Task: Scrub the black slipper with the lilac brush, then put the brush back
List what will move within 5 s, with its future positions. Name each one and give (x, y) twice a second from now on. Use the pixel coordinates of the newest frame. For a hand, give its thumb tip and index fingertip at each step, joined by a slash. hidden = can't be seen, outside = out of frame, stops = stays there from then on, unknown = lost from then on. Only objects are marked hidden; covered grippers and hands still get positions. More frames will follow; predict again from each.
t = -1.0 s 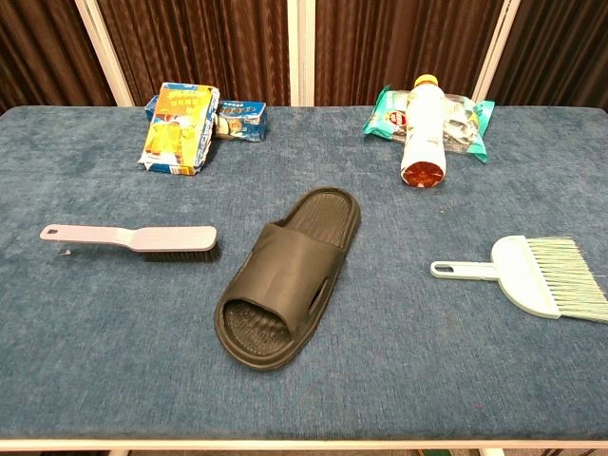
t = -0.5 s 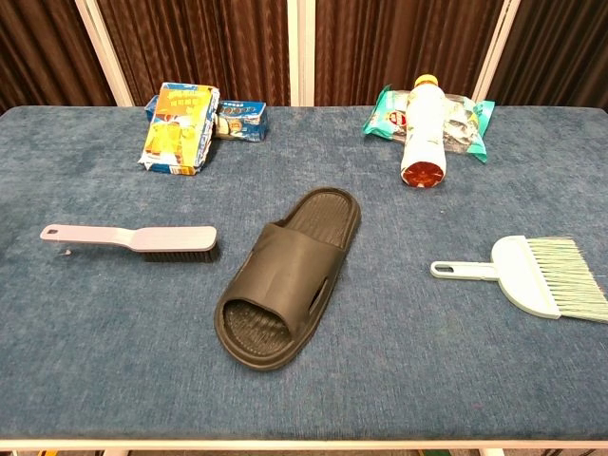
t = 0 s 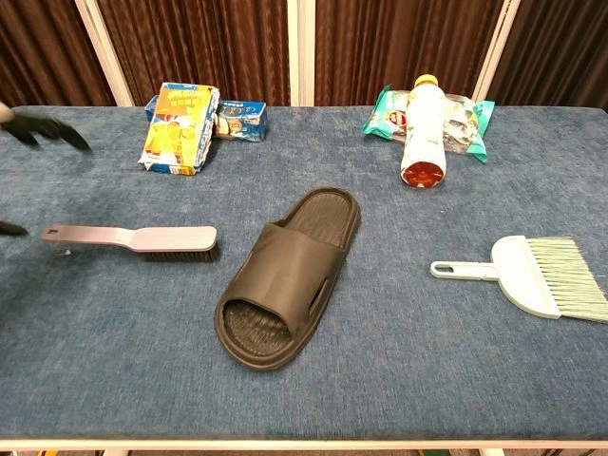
lilac brush: (141, 240) (141, 240) (140, 241) (140, 242) (132, 252) (135, 220) (132, 159) (154, 233) (189, 222) (234, 209) (231, 231)
left hand: (27, 232)/(90, 149) (80, 263)/(116, 209) (93, 279)/(123, 232) (95, 279)/(124, 249) (105, 283)/(129, 268) (107, 253)/(130, 243) (99, 199)/(125, 189) (118, 258)/(145, 249) (153, 247)/(176, 237) (196, 232)/(217, 222) (197, 259)/(219, 247)
right hand: outside outside outside outside outside outside outside (455, 228)/(358, 150) (359, 240)/(273, 196) (348, 239)/(282, 200) (348, 238)/(287, 207)

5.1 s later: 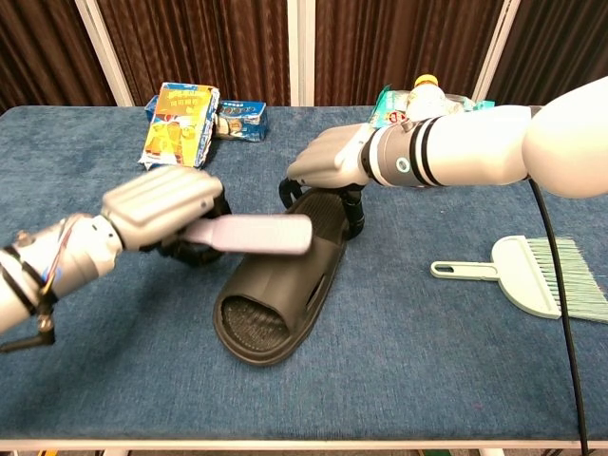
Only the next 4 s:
lilac brush: (231, 234) (227, 222) (226, 240) (223, 268) (229, 235) (200, 262) (146, 210) (144, 229) (144, 229)
left hand: (198, 262)/(219, 250) (192, 244)/(215, 232) (195, 258)/(218, 245) (186, 281)/(211, 269) (196, 250)/(220, 238) (164, 278)/(191, 264) (118, 234)/(139, 209) (115, 244)/(135, 175) (44, 208)/(55, 106)
right hand: (348, 237)/(288, 208) (351, 236)/(292, 206) (349, 234)/(290, 204) (349, 236)/(289, 206) (350, 237)/(291, 207) (359, 231)/(295, 194) (399, 194)/(316, 129) (490, 153)/(416, 64) (586, 146)/(525, 45)

